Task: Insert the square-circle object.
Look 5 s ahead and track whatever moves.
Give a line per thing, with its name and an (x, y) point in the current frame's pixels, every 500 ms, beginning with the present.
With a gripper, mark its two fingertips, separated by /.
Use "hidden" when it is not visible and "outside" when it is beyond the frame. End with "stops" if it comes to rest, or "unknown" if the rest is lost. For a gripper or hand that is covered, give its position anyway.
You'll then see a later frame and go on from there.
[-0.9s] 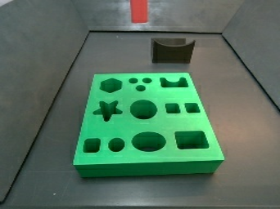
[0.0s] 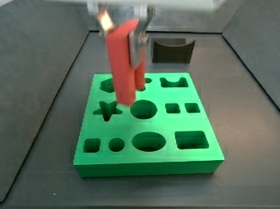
red square-circle peg: (125, 61) (123, 77) (120, 92) (120, 104) (116, 113) (107, 118) (102, 121) (98, 121) (99, 121) (101, 124) (103, 127)
gripper: (138, 59)/(114, 55) (131, 102)/(110, 92) (123, 110)/(111, 95) (114, 115)/(112, 98) (101, 124)/(106, 105) (94, 127)/(99, 108) (88, 133)/(94, 112) (83, 131)/(91, 111) (84, 131)/(90, 111) (87, 136)/(92, 117) (98, 141)/(101, 123)

